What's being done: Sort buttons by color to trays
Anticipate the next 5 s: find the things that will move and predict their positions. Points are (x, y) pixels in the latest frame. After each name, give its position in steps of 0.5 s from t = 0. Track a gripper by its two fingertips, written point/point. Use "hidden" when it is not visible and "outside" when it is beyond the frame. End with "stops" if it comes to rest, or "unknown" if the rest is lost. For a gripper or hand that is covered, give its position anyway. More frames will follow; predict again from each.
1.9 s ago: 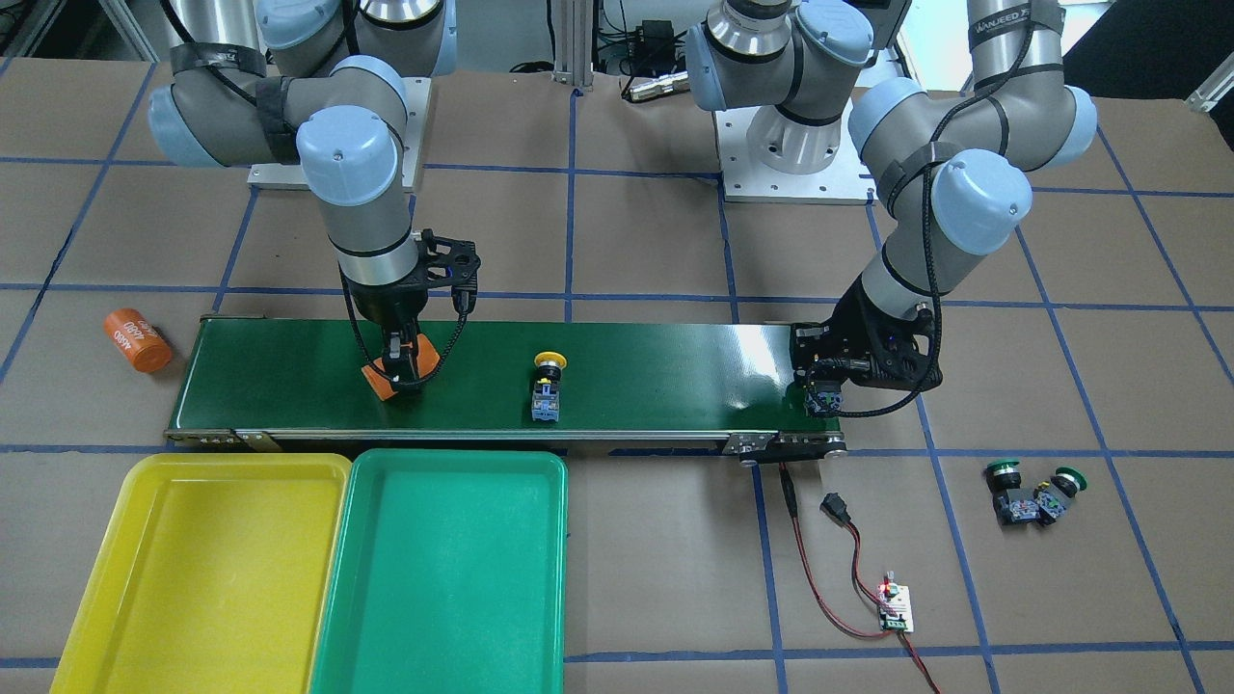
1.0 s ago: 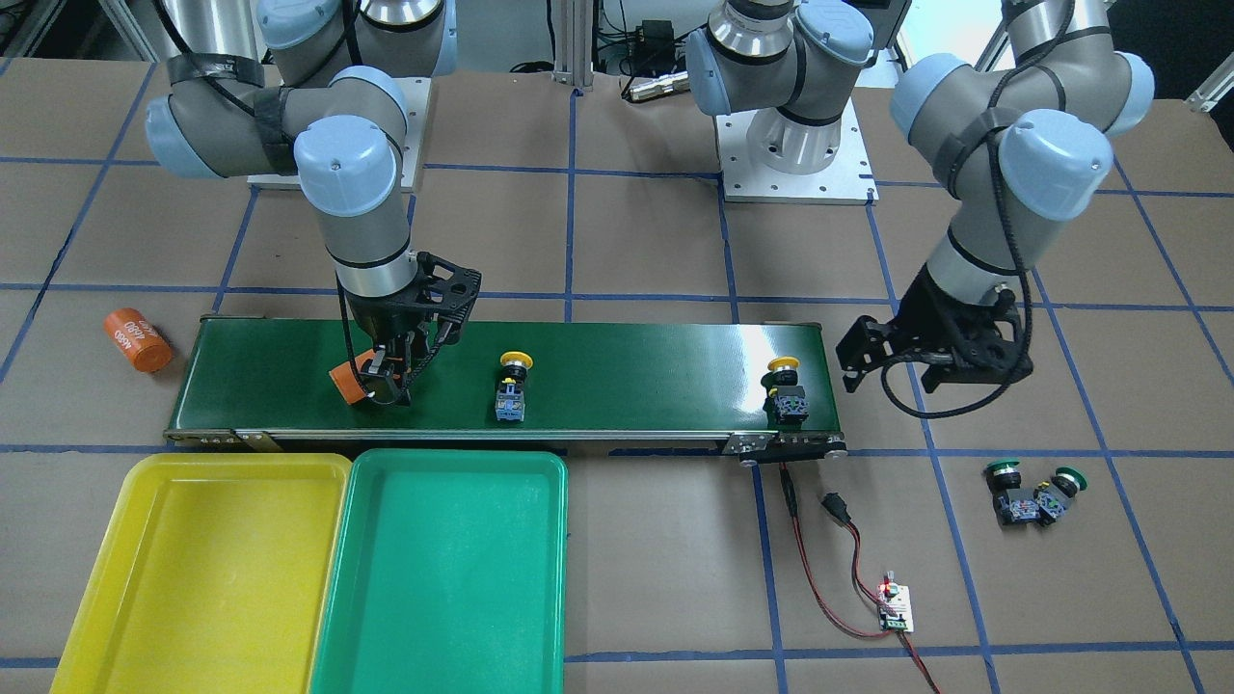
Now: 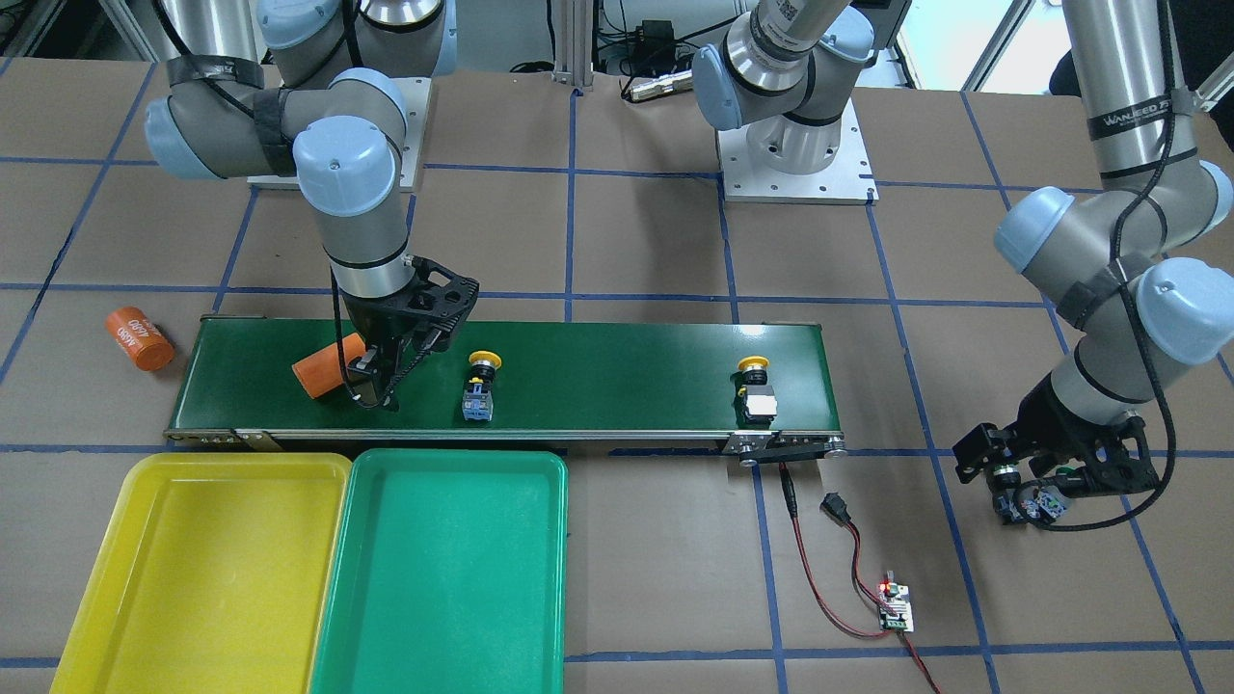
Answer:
orange cylinder: (330, 364) (314, 366) (297, 367) (282, 368) (269, 368) (253, 368) (238, 367) (222, 367) hidden hidden hidden
yellow push button: (480, 387) (463, 387) (446, 387) (430, 387) (417, 387) (416, 391) (334, 434) (252, 477) (223, 508) (229, 531) (234, 554)
yellow push button: (756, 391) (740, 391) (723, 391) (707, 391) (692, 391) (678, 391) (663, 391) (648, 391) (633, 391) (617, 390) (602, 389)
green push button: (1008, 492) (1008, 492) (1008, 492) (1011, 491) (1018, 490) (1017, 490) (980, 466) (944, 441) (898, 420) (845, 400) (793, 380)
robot's left gripper: (1027, 470)/(960, 476) (1043, 494)/(976, 493) (1030, 494)/(974, 493) (1013, 492)/(974, 491) (1024, 492)/(968, 490) (1033, 495)/(970, 492) (1007, 494)/(984, 493) (961, 456)/(937, 453) (861, 399)/(837, 395) (815, 378)/(792, 374) (822, 379)/(779, 372)
robot's right gripper: (423, 355)/(393, 405) (428, 366)/(376, 415) (440, 372)/(369, 406) (469, 368)/(396, 387) (473, 372)/(404, 391) (440, 392)/(412, 400) (386, 420)/(358, 429) (275, 472)/(242, 485) (230, 485)/(173, 512) (255, 455)/(171, 497) (285, 410)/(206, 450)

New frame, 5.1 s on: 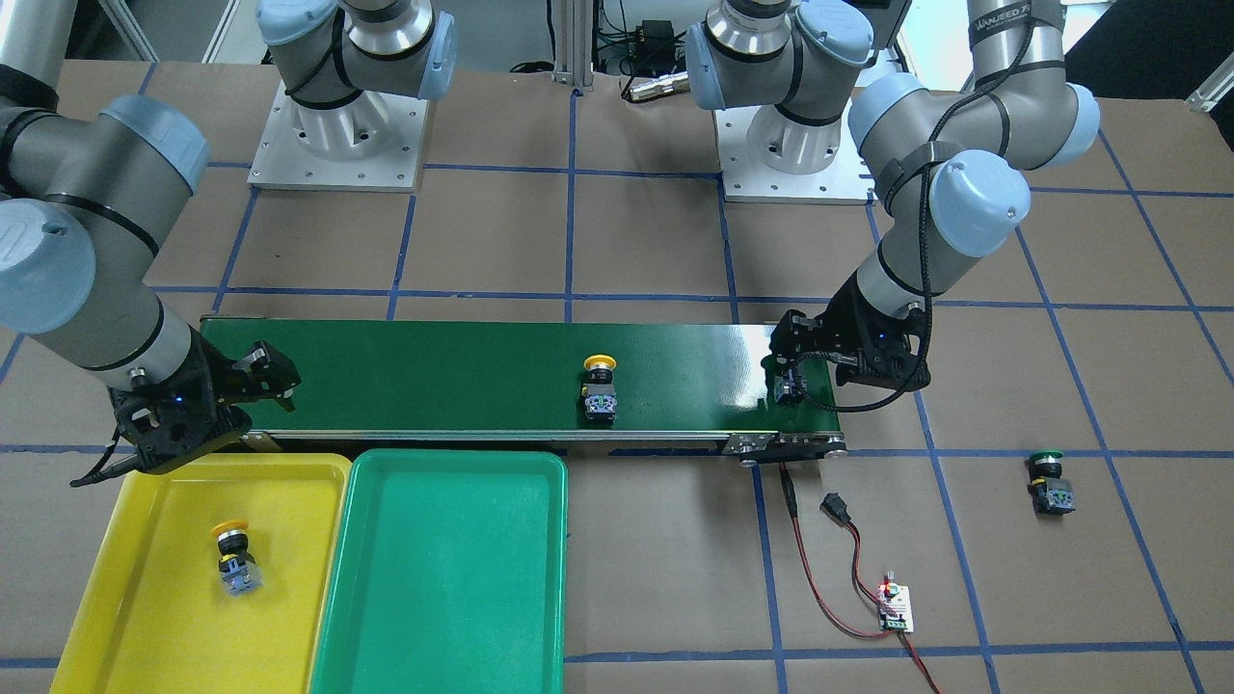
orange cylinder: hidden (56, 424) (27, 453) (17, 464) (12, 470) stops
yellow push button: (600, 389) (584, 389) (570, 389) (554, 389) (539, 389) (523, 389) (508, 389) (493, 389) (478, 389) (463, 389) (447, 389)
green push button: (787, 378) (771, 373) (757, 372) (742, 372) (728, 372) (714, 372) (700, 372) (686, 372) (671, 372) (657, 372) (642, 372)
green push button: (1049, 484) (1049, 484) (1049, 484) (1051, 484) (1053, 484) (1050, 481) (993, 448) (936, 415) (885, 400) (835, 388) (790, 378)
robot's left gripper: (832, 380)/(781, 371) (948, 393)/(876, 389) (1030, 439)/(960, 436) (1081, 484)/(1010, 472) (1088, 503)/(1019, 488) (1069, 500)/(1031, 492) (1052, 479)/(1023, 473) (945, 433)/(915, 428) (852, 397)/(823, 393) (819, 390)/(789, 385) (851, 381)/(784, 371)
robot's right gripper: (288, 406)/(209, 446) (292, 396)/(213, 431) (289, 385)/(209, 418) (290, 381)/(208, 397) (299, 380)/(219, 389) (313, 372)/(236, 382) stops

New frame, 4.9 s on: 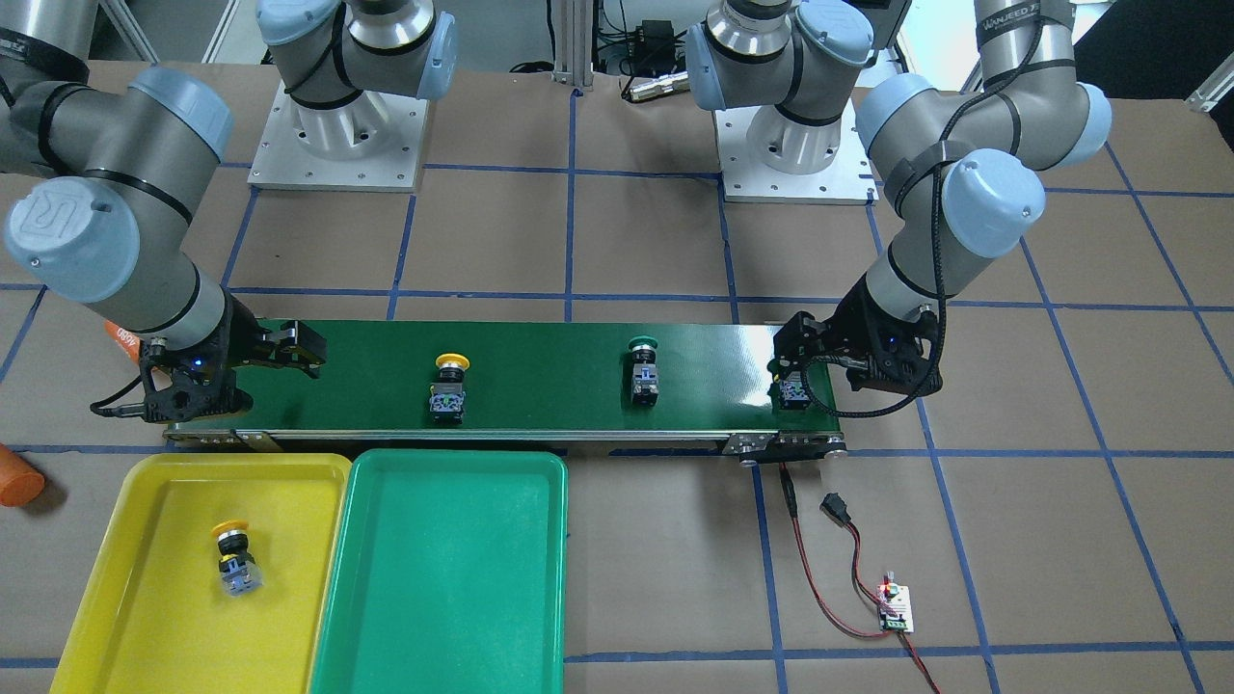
yellow push button: (449, 389) (433, 389) (416, 389) (399, 389) (383, 389) (366, 389) (350, 389) (334, 389) (318, 389) (300, 389) (290, 407)
green push button: (644, 372) (630, 372) (614, 371) (598, 370) (581, 370) (564, 370) (549, 370) (534, 370) (519, 370) (502, 370) (485, 370)
green push button: (792, 378) (777, 378) (761, 377) (746, 376) (731, 376) (715, 376) (700, 376) (685, 376) (669, 376) (653, 376) (637, 376)
robot's left gripper: (843, 385)/(783, 375) (913, 327)/(835, 320) (928, 226)/(847, 229) (883, 205)/(804, 206) (875, 227)/(794, 226) (862, 238)/(780, 235) (861, 233)/(779, 231) (858, 231)/(777, 229) stops
robot's right gripper: (315, 370)/(238, 381) (315, 371)/(239, 381) (315, 371)/(239, 381) (316, 371)/(240, 381) (317, 371)/(241, 381) (322, 371)/(247, 381) (325, 371)/(250, 382) (326, 372)/(251, 382) (326, 372)/(252, 383) (329, 374)/(255, 385) (320, 385)/(277, 391)

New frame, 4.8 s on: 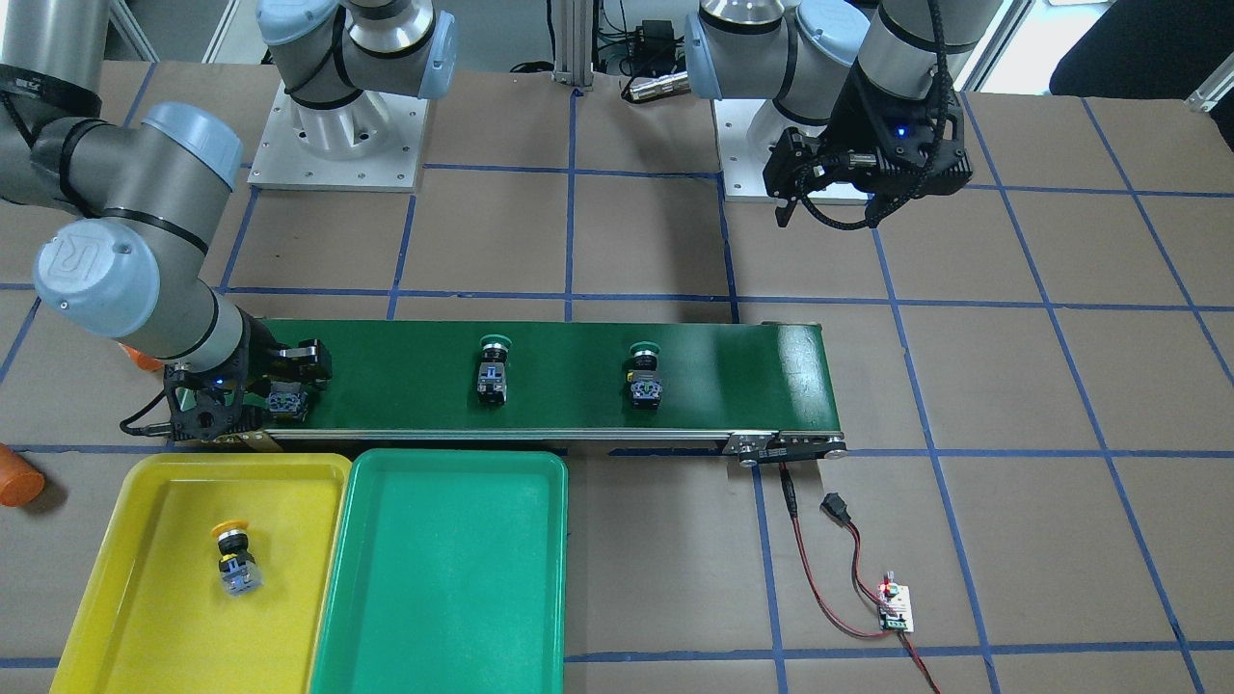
yellow push button: (289, 389) (291, 431) (293, 473) (288, 522) (263, 593) (239, 659) stops
green push button: (492, 370) (475, 370) (459, 370) (443, 370) (426, 370) (409, 370) (392, 370) (374, 370) (357, 370) (341, 370) (325, 370)
green push button: (644, 376) (629, 376) (613, 376) (597, 376) (580, 376) (564, 376) (546, 376) (528, 376) (511, 376) (495, 376) (479, 376)
robot's right gripper: (328, 380)/(264, 389) (312, 391)/(281, 396) (345, 439)/(312, 448) (304, 501)/(266, 515) (213, 535)/(167, 554) (215, 512)/(129, 546) (246, 466)/(166, 495) (294, 405)/(223, 422) (316, 393)/(250, 405) (334, 380)/(270, 391) (344, 372)/(281, 383)

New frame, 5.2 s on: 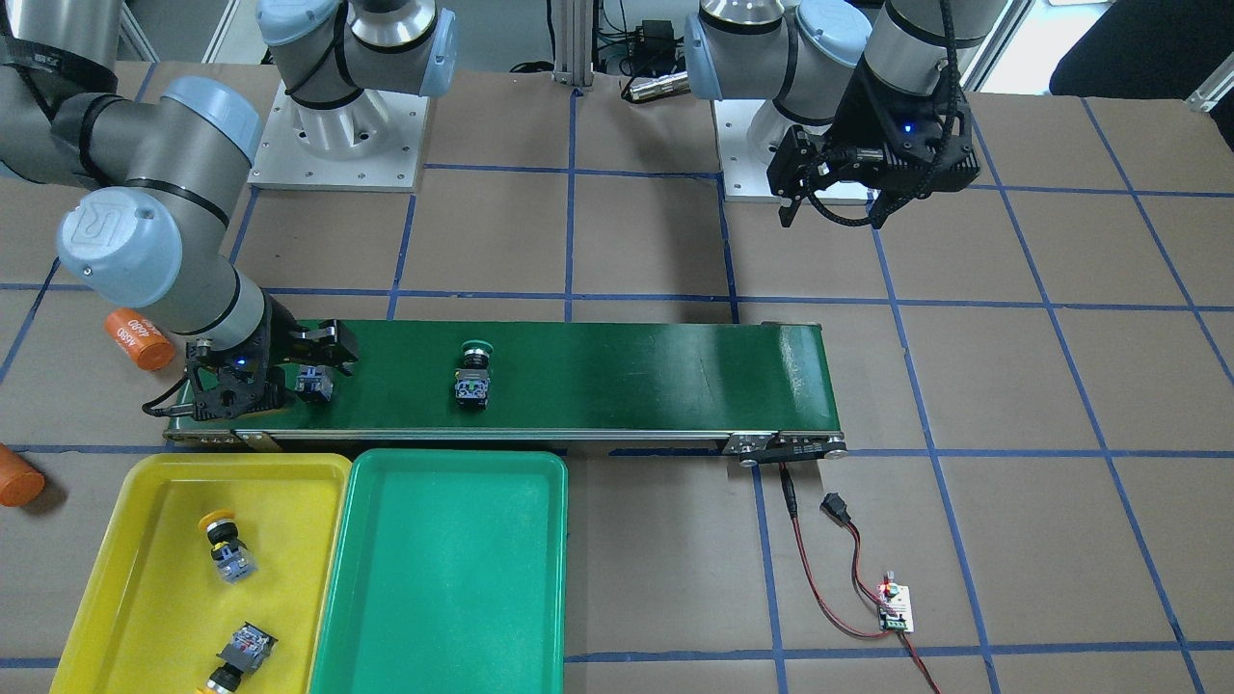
green push button: (318, 370) (314, 369) (326, 393) (347, 433) (367, 471) (386, 508) (401, 536) stops
green push button: (472, 376) (457, 376) (439, 376) (419, 376) (403, 376) (388, 376) (371, 376) (350, 376) (333, 373) (330, 365) (327, 360)
robot's right gripper: (349, 367)/(288, 378) (336, 367)/(298, 373) (320, 373)/(294, 377) (358, 432)/(330, 440) (390, 465)/(356, 476) (392, 448)/(326, 469) (343, 422)/(277, 438) (318, 396)/(258, 408) (323, 392)/(266, 402) (338, 376)/(283, 386) (343, 371)/(289, 381)

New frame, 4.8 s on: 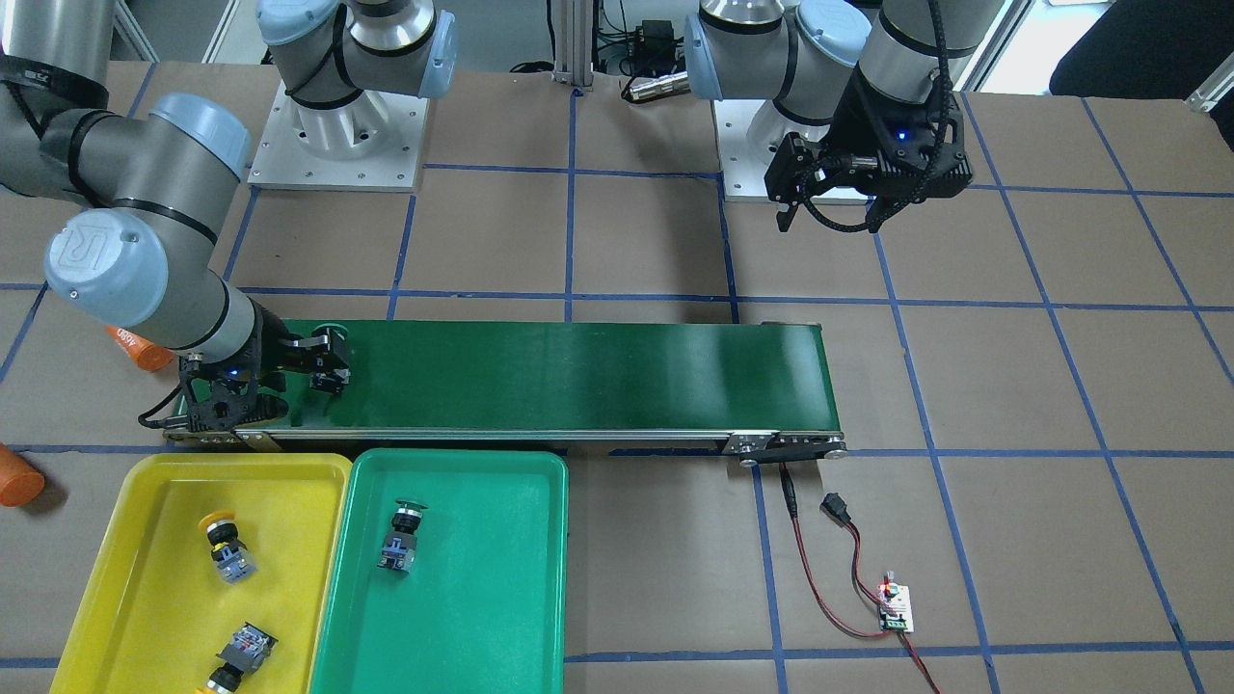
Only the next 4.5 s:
green push button: (401, 536) (401, 536) (401, 536) (401, 536) (409, 534) (428, 529) (446, 523) (457, 520) stops
green push button: (328, 360) (326, 359) (329, 377) (333, 397) (343, 422) (360, 453) (376, 484) (386, 501) stops
robot's right gripper: (341, 373)/(287, 383) (345, 367)/(293, 378) (336, 372)/(309, 377) (341, 393)/(315, 399) (378, 443)/(351, 453) (394, 467)/(363, 479) (402, 460)/(347, 482) (383, 440)/(327, 460) (376, 400)/(317, 417) (406, 374)/(342, 390)

